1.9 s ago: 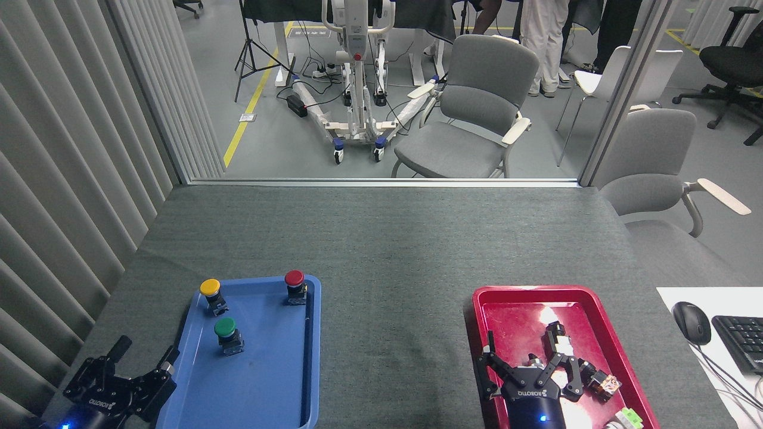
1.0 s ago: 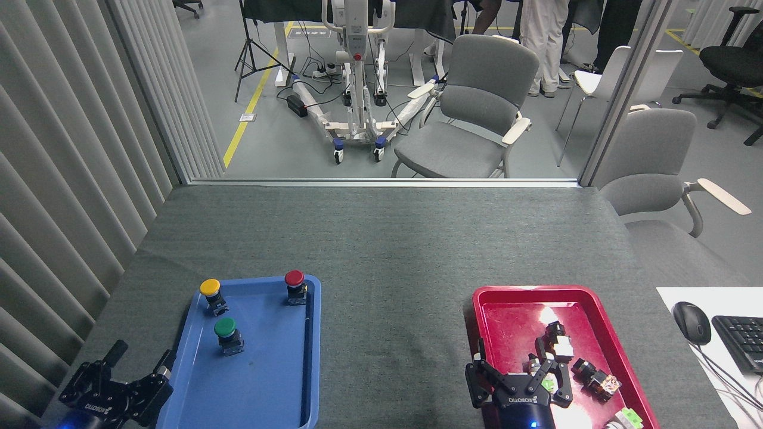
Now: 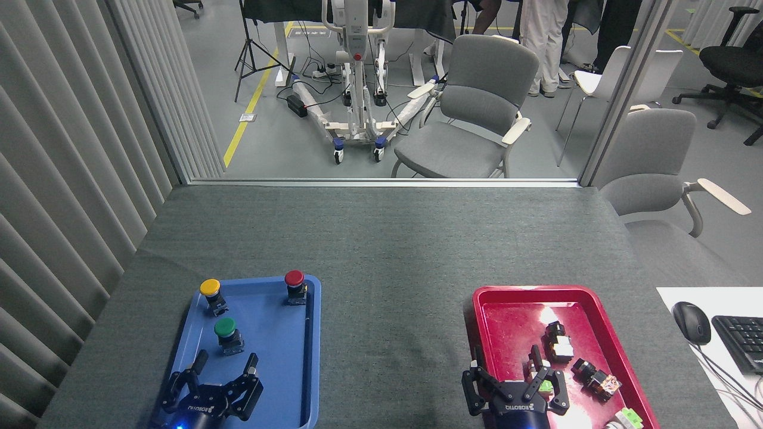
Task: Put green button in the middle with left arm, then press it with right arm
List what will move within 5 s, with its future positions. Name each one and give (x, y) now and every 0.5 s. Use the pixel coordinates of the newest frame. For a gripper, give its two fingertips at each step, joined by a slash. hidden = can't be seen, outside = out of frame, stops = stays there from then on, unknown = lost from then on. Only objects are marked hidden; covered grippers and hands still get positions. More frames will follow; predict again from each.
green push button: (229, 336) (229, 336) (229, 336) (223, 337) (270, 331) (388, 340) (398, 341) (389, 347) stops
robot's left gripper: (207, 348)/(252, 351) (206, 337)/(249, 335) (209, 323)/(243, 321) (223, 324)/(228, 324) (260, 312)/(262, 313) (402, 326)/(404, 328) (405, 326)/(408, 329) (383, 324)/(400, 334) (366, 328)/(406, 350) (300, 321)/(342, 341) (142, 319)/(195, 324)
robot's right gripper: (531, 345)/(479, 346) (531, 345)/(479, 344) (531, 345)/(479, 342) (533, 346)/(480, 342) (535, 343)/(481, 339) (538, 347)/(484, 342) (538, 356)/(485, 351) (533, 354)/(483, 350) (521, 351)/(478, 349) (482, 343)/(465, 343) (441, 322)/(436, 323)

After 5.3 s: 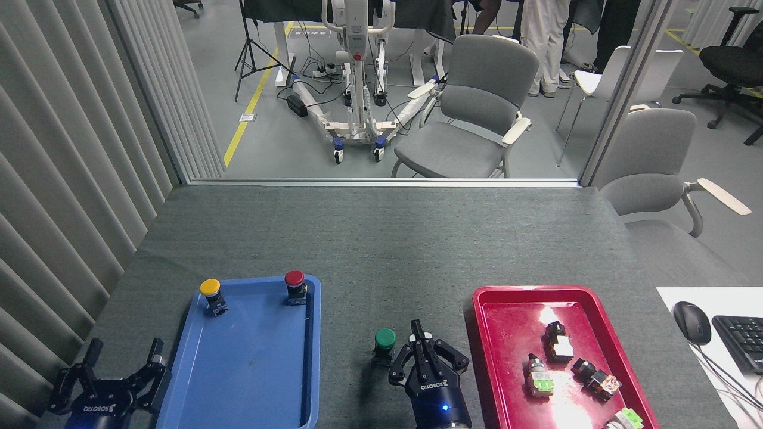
robot's left gripper: (98, 336)/(155, 335) (56, 342)/(113, 331) (91, 365)/(142, 357) (103, 387)/(154, 380) (108, 364)/(165, 364) (113, 351)/(169, 351) (113, 350)/(169, 350) (113, 354)/(168, 353) (122, 355)/(176, 355) (139, 352)/(192, 352) (147, 350)/(200, 351)
robot's right gripper: (417, 321)/(415, 321) (390, 313)/(388, 314) (385, 324)/(383, 325) (387, 328)/(384, 329) (385, 332)/(382, 333) (400, 328)/(394, 328) (403, 318)/(391, 319) (450, 333)/(402, 334) (496, 356)/(447, 355) (515, 350)/(465, 348) (533, 354)/(481, 350)

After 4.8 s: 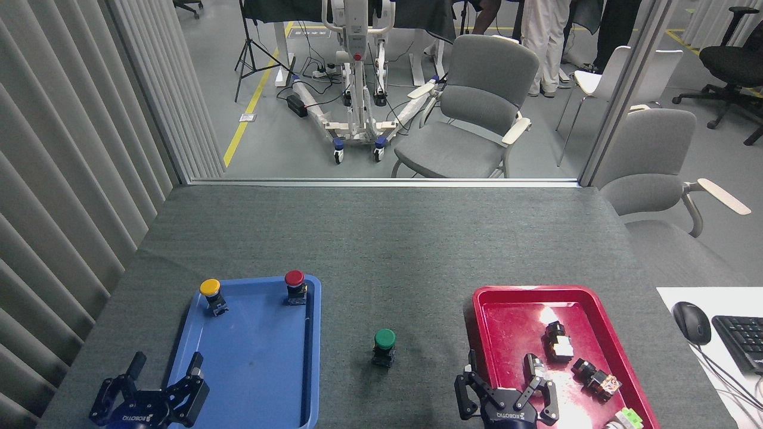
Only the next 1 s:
robot's left gripper: (145, 350)/(197, 350) (170, 342)/(220, 348) (196, 340)/(245, 349)
robot's right gripper: (525, 354)/(473, 351) (538, 353)/(485, 349) (541, 352)/(488, 347)

